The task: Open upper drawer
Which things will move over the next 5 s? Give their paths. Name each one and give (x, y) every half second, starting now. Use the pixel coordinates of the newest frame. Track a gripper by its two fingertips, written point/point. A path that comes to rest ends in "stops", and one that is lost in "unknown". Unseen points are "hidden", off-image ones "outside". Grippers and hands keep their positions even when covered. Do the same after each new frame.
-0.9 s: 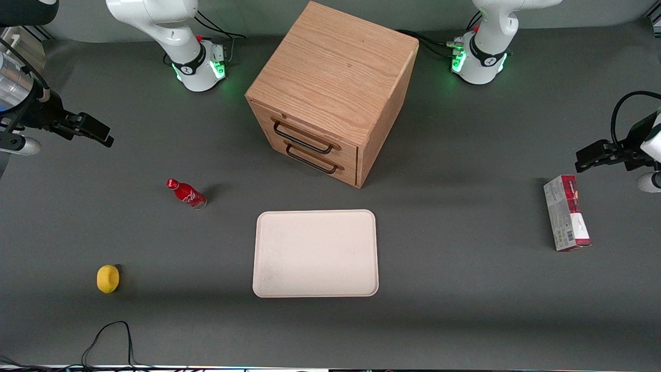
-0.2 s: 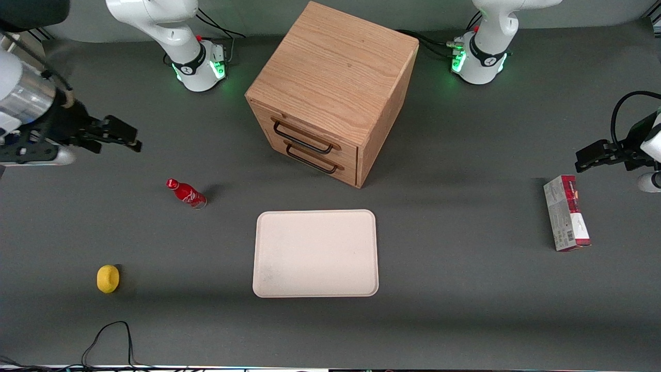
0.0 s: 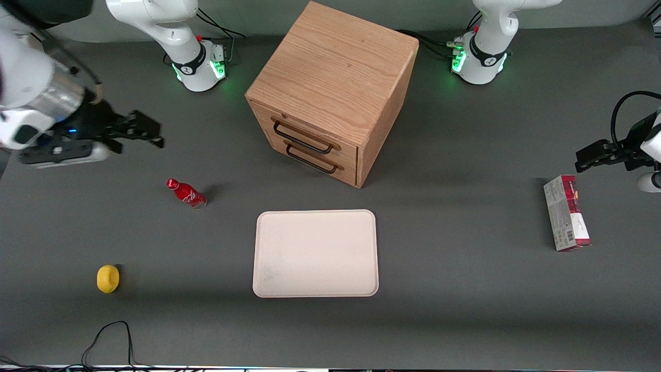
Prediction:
wooden upper drawer with black handle: (325, 99) (325, 99) (325, 99) (325, 99) (325, 99) (325, 99) (325, 99) (325, 99) (322, 105) (315, 120) (307, 135)
gripper: (125, 149)/(163, 144) (208, 128)/(243, 104) (243, 128)/(271, 101) (269, 146)/(291, 118) (281, 162)/(302, 136) (283, 169)/(303, 142) (285, 171)/(304, 145) (282, 167)/(301, 141) (280, 170)/(299, 143) (271, 187)/(289, 159) (253, 206)/(271, 178)

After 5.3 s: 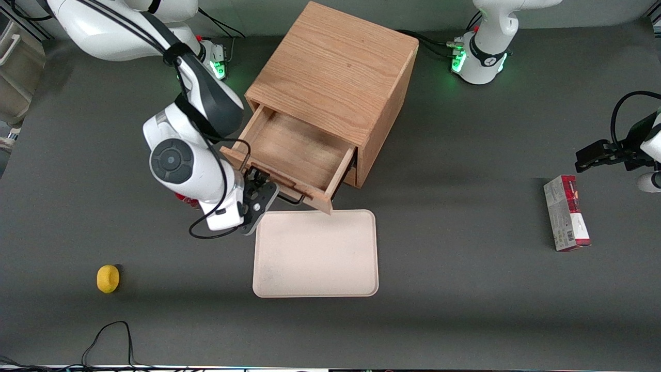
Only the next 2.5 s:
wooden upper drawer with black handle: (303, 144) (291, 162) (287, 169) stops
gripper: (247, 216)/(266, 188) (229, 236)/(250, 209) (219, 241)/(242, 214) (136, 214)/(170, 194) (88, 137)/(124, 133) (82, 131)/(117, 133)

